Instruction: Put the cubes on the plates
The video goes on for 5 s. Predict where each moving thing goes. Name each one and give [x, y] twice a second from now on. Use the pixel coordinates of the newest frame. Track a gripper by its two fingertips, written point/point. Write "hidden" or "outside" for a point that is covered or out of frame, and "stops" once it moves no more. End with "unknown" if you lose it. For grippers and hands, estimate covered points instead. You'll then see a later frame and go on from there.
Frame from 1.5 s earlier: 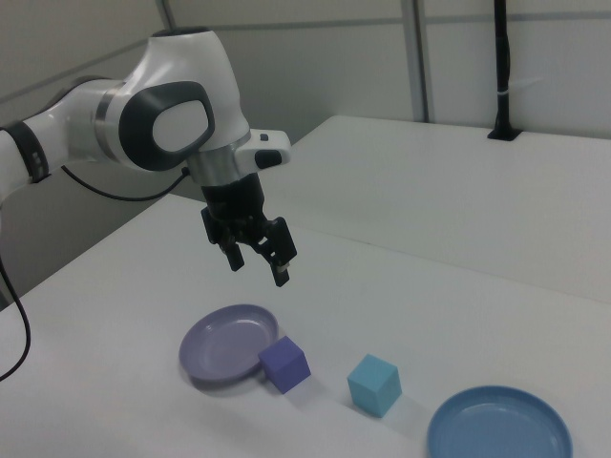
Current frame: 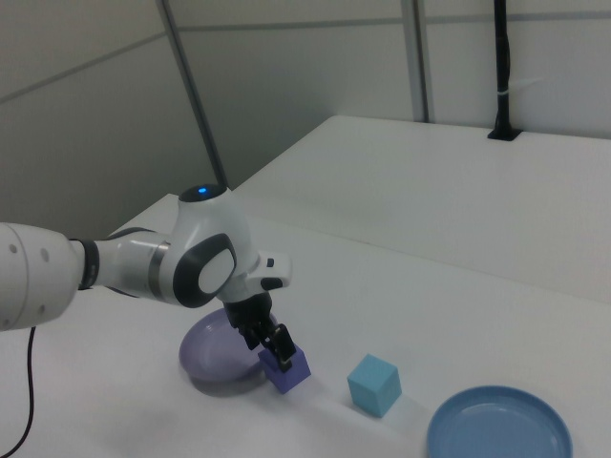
purple cube: [284, 364] [285, 359] [279, 347] [253, 318] [242, 326] [231, 335] [227, 338] stops
light blue cube: [374, 385] [374, 385] [374, 385] [374, 385] [374, 385] [374, 385] [374, 385] [374, 385] [374, 383] [373, 377] [409, 385]
gripper: [286, 368]/[256, 348] [292, 376]/[266, 359] [291, 353]/[270, 341] [251, 324]/[228, 316] [235, 341]/[211, 337] [233, 319]/[197, 313] [337, 328]/[299, 315] [380, 370]/[336, 360] [395, 387]/[352, 371] [388, 395]/[354, 379] [402, 369]/[375, 358]

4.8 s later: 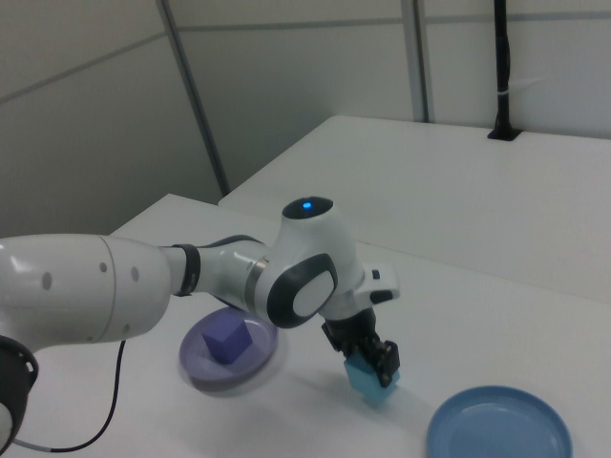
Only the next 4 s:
light blue cube: [372, 374] [457, 400] [478, 410] [499, 420] [520, 430] stops
gripper: [386, 387]/[360, 374] [474, 404]/[440, 391] [519, 445]/[483, 425] [529, 410]/[472, 381] [379, 297]/[326, 272] [291, 276]/[252, 260] [284, 283]/[246, 267] [285, 272]/[244, 258] [286, 263]/[244, 248]

